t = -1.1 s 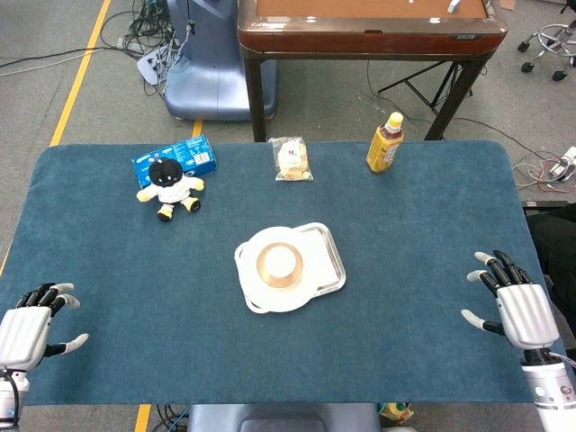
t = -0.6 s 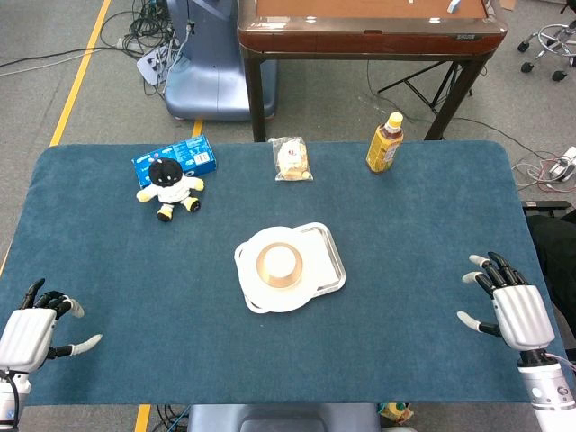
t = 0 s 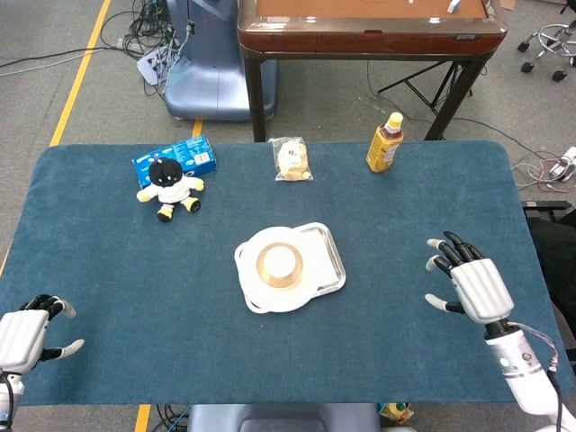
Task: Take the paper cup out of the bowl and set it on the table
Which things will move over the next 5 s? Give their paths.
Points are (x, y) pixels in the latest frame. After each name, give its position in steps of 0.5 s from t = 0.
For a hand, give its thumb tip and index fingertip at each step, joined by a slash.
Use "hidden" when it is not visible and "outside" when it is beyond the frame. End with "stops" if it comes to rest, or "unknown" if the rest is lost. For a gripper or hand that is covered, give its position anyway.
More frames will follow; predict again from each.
white paper cup: (280, 262) (280, 262) (280, 262) (280, 262) (280, 262) (279, 262) (278, 262) (283, 259) (284, 257) (291, 249) (323, 238)
left robot hand: (84, 341)/(73, 316) (78, 344)/(68, 319) (76, 345)/(66, 320) (73, 345)/(63, 320) (71, 344)/(61, 320) (69, 343)/(58, 319) stops
right robot hand: (426, 296)/(428, 268) (376, 274)/(374, 249) (337, 261)/(332, 244) (317, 264)/(308, 250) (303, 272)/(287, 254) (293, 276)/(275, 258) (288, 277)/(270, 260) (289, 274)/(271, 260) (289, 273)/(270, 259) (297, 264)/(277, 249) (325, 254)/(307, 233)

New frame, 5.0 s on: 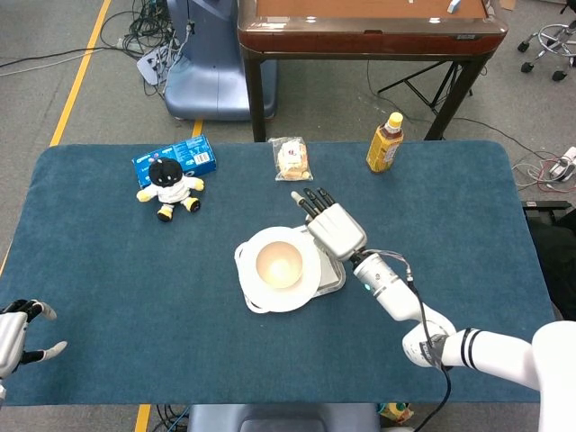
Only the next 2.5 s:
white paper cup: (325, 238) (355, 240) (361, 246) (361, 248) (366, 247) (369, 247)
right robot hand: (327, 254)/(310, 232) (351, 255)/(338, 234) (353, 259)/(343, 242) (351, 261)/(343, 243) (354, 261)/(348, 241) (375, 258)/(369, 236)

